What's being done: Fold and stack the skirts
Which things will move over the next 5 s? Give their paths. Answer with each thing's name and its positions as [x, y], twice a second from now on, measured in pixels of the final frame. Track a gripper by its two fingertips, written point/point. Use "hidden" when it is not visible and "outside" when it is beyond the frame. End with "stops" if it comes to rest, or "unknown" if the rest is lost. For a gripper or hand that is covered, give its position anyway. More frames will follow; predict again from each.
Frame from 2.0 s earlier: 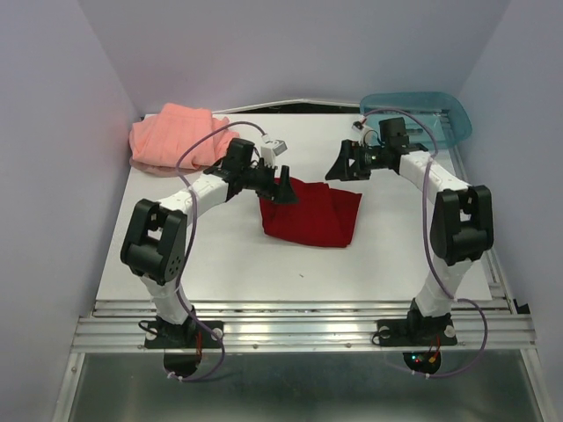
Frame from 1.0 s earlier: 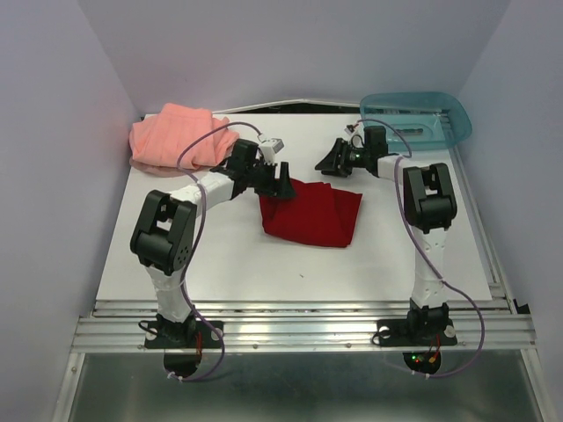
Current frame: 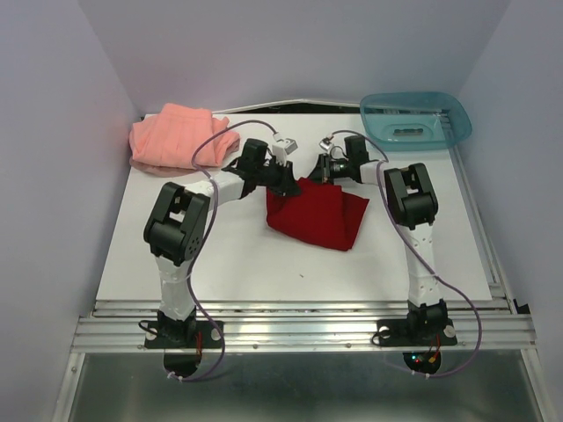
dark red skirt: [317, 215] [318, 215] [319, 214] [319, 214] [315, 211] [314, 208] [314, 204] [312, 203] [312, 204] [313, 206] [314, 207]
robot's left gripper: [300, 192]/[301, 192] [304, 196]/[305, 196] [305, 196]/[306, 196] [304, 195]/[305, 195] [282, 184]/[293, 189] [307, 222]/[311, 223] [287, 221]/[290, 220] [303, 172]/[306, 171] [294, 185]/[296, 183] [275, 163]/[288, 165] [195, 157]/[218, 152]
robot's right gripper: [300, 187]/[300, 187] [299, 176]/[303, 179] [335, 134]/[343, 138] [312, 195]/[317, 200] [321, 195]/[325, 199] [321, 194]/[325, 198] [320, 192]/[325, 196] [318, 194]/[322, 197] [318, 198]/[323, 199] [319, 208]/[325, 204] [306, 181]/[319, 177]

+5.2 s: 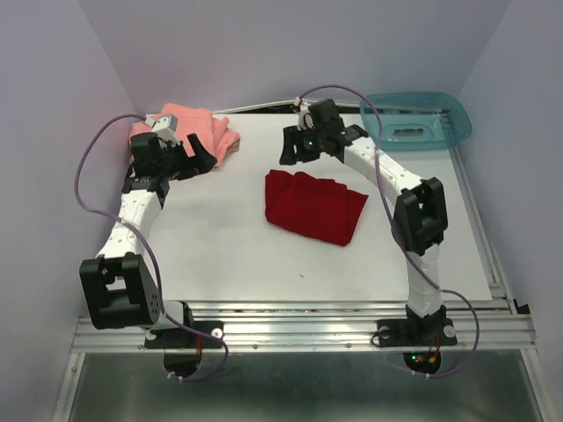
dark red skirt: [314, 207] [314, 207] [314, 207] [312, 206] [309, 204] [307, 203] [306, 203] [295, 196] [280, 185] [275, 179] [274, 171]
robot's left gripper: [192, 165]/[215, 159] [188, 177]/[212, 170] [220, 206]/[239, 202] [256, 213]/[271, 209] [268, 217]/[283, 211] [274, 211]/[285, 205] [276, 209]/[282, 205] [269, 206]/[273, 204] [249, 188]/[254, 186] [245, 185]/[251, 183] [244, 182]/[249, 181]
robot's right gripper: [280, 162]/[293, 160] [260, 188]/[274, 183] [269, 191]/[269, 191] [265, 188]/[265, 188] [262, 188]/[262, 188] [259, 184]/[259, 184] [258, 187]/[258, 187] [299, 153]/[321, 158] [329, 208]/[347, 223] [297, 195]/[312, 207] [294, 200]/[295, 201]

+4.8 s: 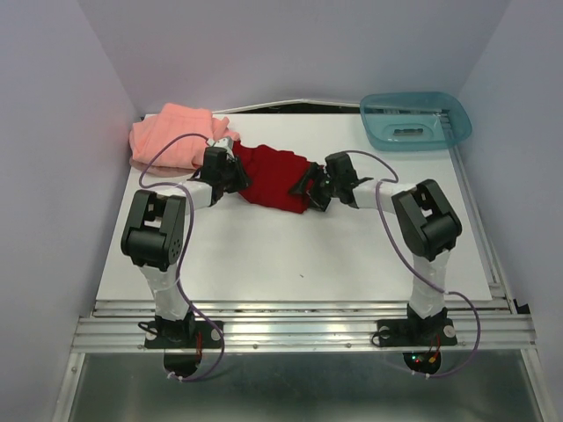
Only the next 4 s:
dark red skirt: [274, 178] [274, 164] [263, 137] [229, 110] [201, 103] [182, 120] [172, 129] stops
robot's left gripper: [244, 183]/[250, 181] [244, 165]/[251, 165] [237, 141]/[243, 143] [202, 103]/[209, 104] [162, 112]/[169, 112] [159, 132]/[166, 131] [125, 132]/[150, 127] [106, 139]/[135, 133] [132, 147]/[163, 151]
robot's right gripper: [290, 192]/[303, 204] [293, 189]/[293, 189] [290, 157]/[291, 158] [263, 116]/[263, 117] [228, 124]/[229, 124] [222, 139]/[227, 138] [243, 126]/[268, 121] [284, 91]/[312, 89] [351, 141]/[375, 143]

